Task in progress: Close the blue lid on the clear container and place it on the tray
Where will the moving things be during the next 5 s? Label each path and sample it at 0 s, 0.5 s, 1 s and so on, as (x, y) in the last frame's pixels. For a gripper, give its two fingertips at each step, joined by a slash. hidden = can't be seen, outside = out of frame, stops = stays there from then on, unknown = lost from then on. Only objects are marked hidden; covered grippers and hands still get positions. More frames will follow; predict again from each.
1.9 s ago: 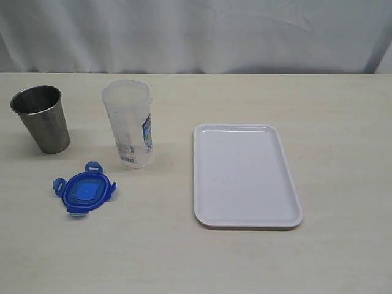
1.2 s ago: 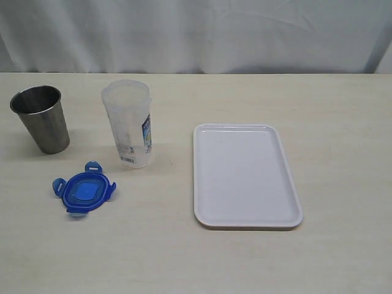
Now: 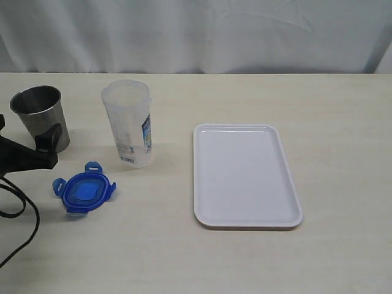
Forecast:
steel cup: (42, 118) (42, 118) (43, 116) (43, 116) (43, 116) (44, 116) (54, 117) (62, 110) (60, 80) (59, 61) (70, 55)
robot's left gripper: (3, 119)/(60, 127) (19, 124)/(71, 131) (24, 123)/(74, 128) (24, 118)/(73, 121) (23, 111)/(72, 114) (28, 112)/(68, 114) (46, 111)/(83, 117) (52, 104)/(89, 112) (49, 76)/(88, 86) (45, 55)/(86, 66) (67, 45)/(103, 62)

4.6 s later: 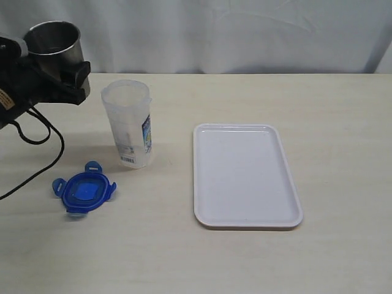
steel cup: (59, 58) (72, 54) (76, 54) (77, 54) (79, 55) (85, 56) (88, 57) stops
robot's left gripper: (51, 53)/(90, 65) (69, 45)/(105, 62) (71, 42)/(106, 65) (71, 40)/(106, 69) (81, 40)/(113, 73) (81, 39)/(111, 75) (82, 37)/(109, 77) (83, 36)/(108, 77) (84, 33)/(107, 76) stops

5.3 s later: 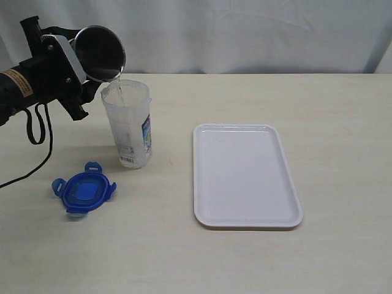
steel cup: (88, 57) (87, 56) (80, 51) (64, 44) (75, 59) (86, 73) (99, 78) stops
robot's left gripper: (83, 31)/(105, 75) (83, 32)/(105, 75) (68, 36)/(103, 68) (50, 32)/(87, 41) (62, 51)/(94, 54) (78, 65)/(107, 69) (93, 70)/(121, 77) (94, 72)/(122, 79) (93, 75)/(123, 82) (91, 77)/(123, 83) (91, 77)/(126, 87)

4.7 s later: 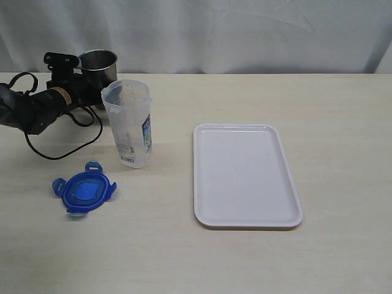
robot's left gripper: (86, 77)/(122, 83) (93, 78)/(127, 89) (86, 85)/(121, 94) (62, 94)/(99, 100) (19, 101)/(63, 104) (46, 75)/(78, 88) outside outside (22, 140)/(43, 136) (55, 171)/(74, 172) (51, 181)/(75, 183)

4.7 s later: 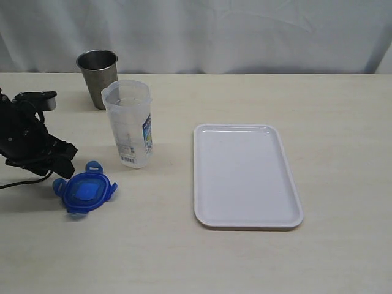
blue lid: (85, 190) (86, 190) (86, 190) (86, 190) (86, 190) (85, 190) (77, 188) (61, 141) (45, 94) (46, 38) (93, 16)
robot's left gripper: (50, 169)/(76, 172) (50, 182)/(75, 184) (51, 182)/(75, 184) (48, 188)/(73, 190) (51, 181)/(75, 183) (55, 182)/(69, 183) (59, 179)/(65, 180) (54, 158)/(57, 159) (31, 86)/(36, 88) (9, 15)/(15, 17) outside

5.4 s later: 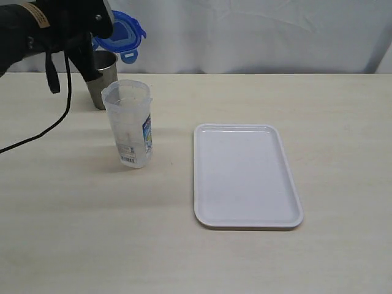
blue lid: (117, 33) (129, 45) (130, 59) (128, 65) (128, 66) (128, 65) (128, 66) (130, 73) (132, 79) (134, 85) (124, 81)
robot's left gripper: (107, 10)/(109, 16) (128, 24)/(129, 29) (118, 37)/(119, 43) (117, 44)/(118, 50) (119, 47)/(120, 53) (118, 51)/(119, 56) (115, 46)/(116, 52) (122, 65)/(123, 71) (130, 89)/(131, 94) (127, 99)/(127, 104) (115, 91)/(115, 96)

